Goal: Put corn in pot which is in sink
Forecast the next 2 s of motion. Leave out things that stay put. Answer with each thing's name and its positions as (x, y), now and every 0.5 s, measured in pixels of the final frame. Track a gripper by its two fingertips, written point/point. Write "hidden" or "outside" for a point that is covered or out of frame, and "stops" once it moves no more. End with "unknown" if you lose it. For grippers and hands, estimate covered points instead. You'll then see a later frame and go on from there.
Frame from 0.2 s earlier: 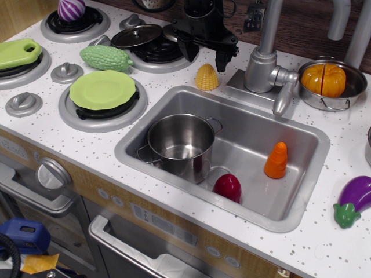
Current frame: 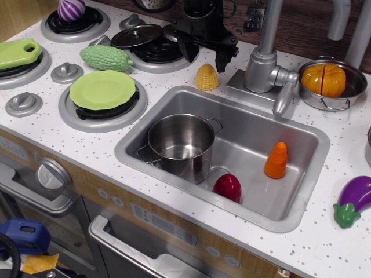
yellow toy corn piece: (207, 78) (209, 77) (211, 76) (204, 72) (192, 73)
black robot gripper: (191, 62)/(221, 72) (193, 69)/(222, 78) (197, 75)/(220, 81) (191, 72)/(211, 78) (178, 72)/(200, 77)

